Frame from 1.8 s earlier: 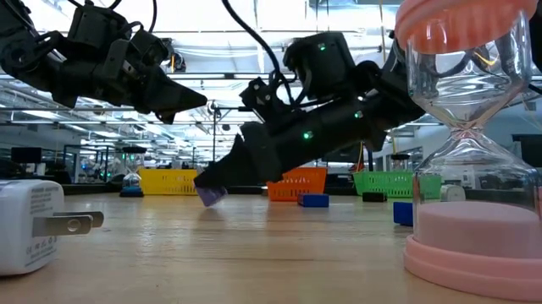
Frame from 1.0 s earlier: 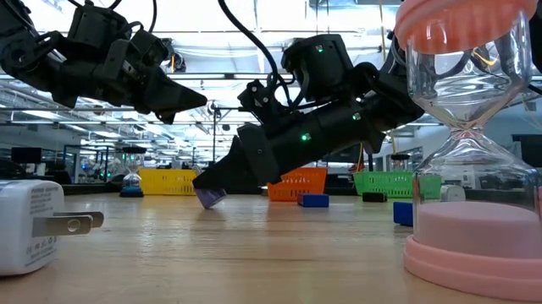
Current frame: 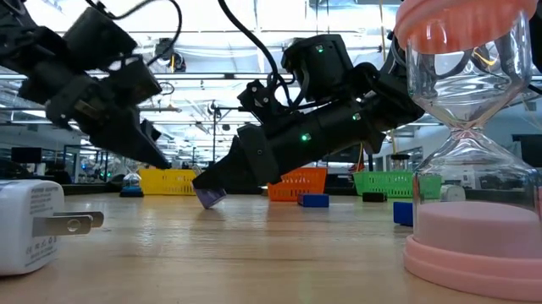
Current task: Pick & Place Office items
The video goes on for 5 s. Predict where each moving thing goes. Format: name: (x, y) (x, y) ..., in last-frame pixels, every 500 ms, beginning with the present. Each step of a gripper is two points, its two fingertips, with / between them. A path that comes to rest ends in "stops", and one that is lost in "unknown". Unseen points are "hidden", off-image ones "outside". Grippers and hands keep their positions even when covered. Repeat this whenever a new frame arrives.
purple charger plug: (209, 194) (213, 194) (216, 194) (219, 194) (219, 194) (219, 194) (221, 194) (242, 161) (272, 146) hidden hidden
robot's left gripper: (166, 166)/(164, 165) (188, 175)/(187, 175) (209, 168)/(208, 168) (201, 149)/(201, 148) (208, 142)/(206, 134) (234, 157)/(226, 154) (235, 191)/(225, 197) (238, 175)/(234, 177) (279, 129)/(281, 128) (291, 169)/(293, 169) (287, 175)/(289, 176)
robot's right gripper: (201, 183)/(208, 182) (201, 183)/(208, 181) (203, 190)/(213, 187) (220, 175)/(230, 172) (292, 153)/(292, 152) (326, 132)/(326, 132) (325, 130)/(325, 130) stops

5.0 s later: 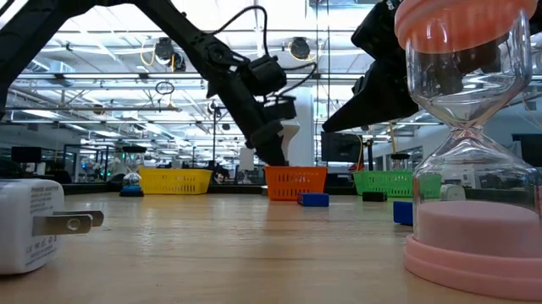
black hourglass with blue sand: (133, 172) (133, 172) (133, 172) (133, 172) (133, 172) (133, 172) (133, 172) (133, 172) (133, 172) (133, 172) (148, 152)
robot's left gripper: (287, 175)/(289, 176) (286, 181)/(289, 184) (283, 158)/(286, 160) (257, 142)/(258, 142) (231, 110)/(231, 109) (207, 92)/(204, 90) (191, 99)/(192, 96) (141, 116)/(144, 115) (135, 143)/(146, 144) (130, 161)/(141, 165) (140, 149)/(146, 150)
robot's right gripper: (323, 127)/(323, 127) (323, 126)/(323, 126) (323, 126)/(323, 126) (323, 126)/(323, 126) (322, 125)/(322, 125) (311, 104)/(311, 104) (309, 101)/(309, 101) (309, 101)/(309, 101) (310, 103)/(310, 103) stops

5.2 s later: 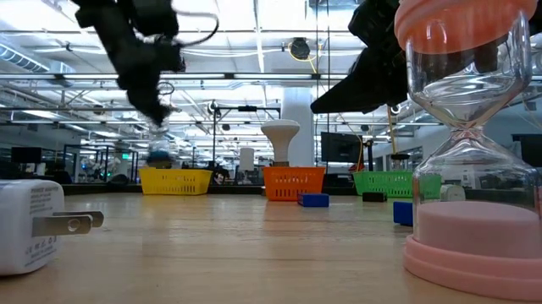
black hourglass with blue sand: (158, 138) (206, 150) (254, 163) (272, 169) (272, 169) (272, 169) (272, 169) (271, 169) (272, 165) (290, 142) (359, 113)
robot's left gripper: (163, 129)/(163, 125) (238, 126)/(231, 122) (281, 151)/(276, 151) (278, 152)/(273, 154) (253, 111)/(242, 106) (218, 121)/(212, 119) (199, 112)/(199, 112) stops
robot's right gripper: (312, 107)/(312, 107) (316, 113)/(316, 113) (316, 112)/(316, 112) (316, 112)/(316, 112) (316, 112)/(316, 112) (308, 105)/(308, 105) (285, 94)/(293, 102) (267, 127)/(283, 133) (258, 151)/(271, 153) (278, 115)/(286, 118) (356, 110)/(368, 108)

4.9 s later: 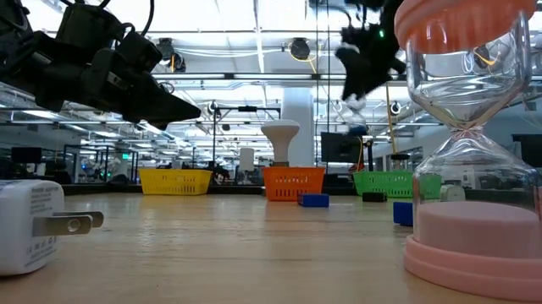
black hourglass with blue sand: (356, 105) (374, 149) (375, 163) (376, 173) stops
robot's right gripper: (346, 98)/(358, 97) (363, 135)/(374, 133) (363, 155)/(374, 152) (369, 161)/(380, 157) (366, 159)/(378, 155) (365, 150)/(380, 144) (367, 118)/(369, 118) (369, 157)/(369, 157) (357, 179)/(357, 178) (357, 181)/(357, 180) (378, 192)/(377, 191)

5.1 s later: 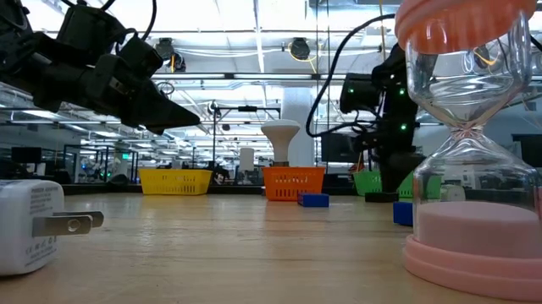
black USB flash drive: (382, 198) (375, 198) (375, 198) (375, 198) (367, 191) (338, 157) (321, 136) (313, 125) (287, 120) (248, 120) (209, 120)
robot's left gripper: (198, 119)/(197, 118) (196, 119)/(195, 118) (195, 122)/(193, 121) (195, 122)/(193, 121) (195, 122)/(193, 121) (210, 107)/(208, 103) (274, 114)/(277, 105) (292, 115)/(302, 107) (296, 111)/(302, 103) (296, 97)/(300, 91) (224, 101)/(227, 99)
robot's right gripper: (388, 193)/(388, 192) (379, 172)/(378, 171) (382, 183)/(376, 177) (384, 193)/(378, 188) (384, 196)/(379, 193) (353, 162)/(351, 161) (324, 138)/(324, 139) (318, 128)/(318, 130) (314, 119)/(313, 123) stops

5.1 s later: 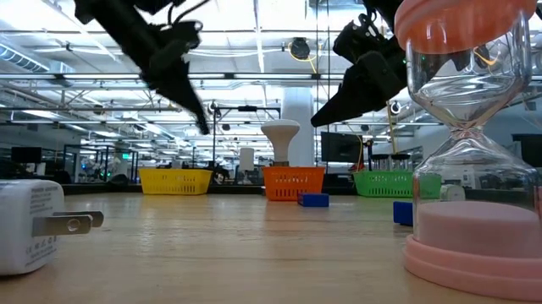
black USB flash drive: (201, 120) (168, 126) hidden hidden hidden hidden hidden hidden hidden hidden hidden
robot's left gripper: (202, 112)/(205, 110) (166, 124)/(174, 123) (172, 149)/(181, 148) (165, 169)/(175, 168) (165, 169)/(176, 167) (160, 172)/(172, 170) (166, 156)/(178, 156) (194, 163)/(195, 163) (191, 174)/(191, 174) (197, 173)/(197, 173) (213, 138)/(213, 138)

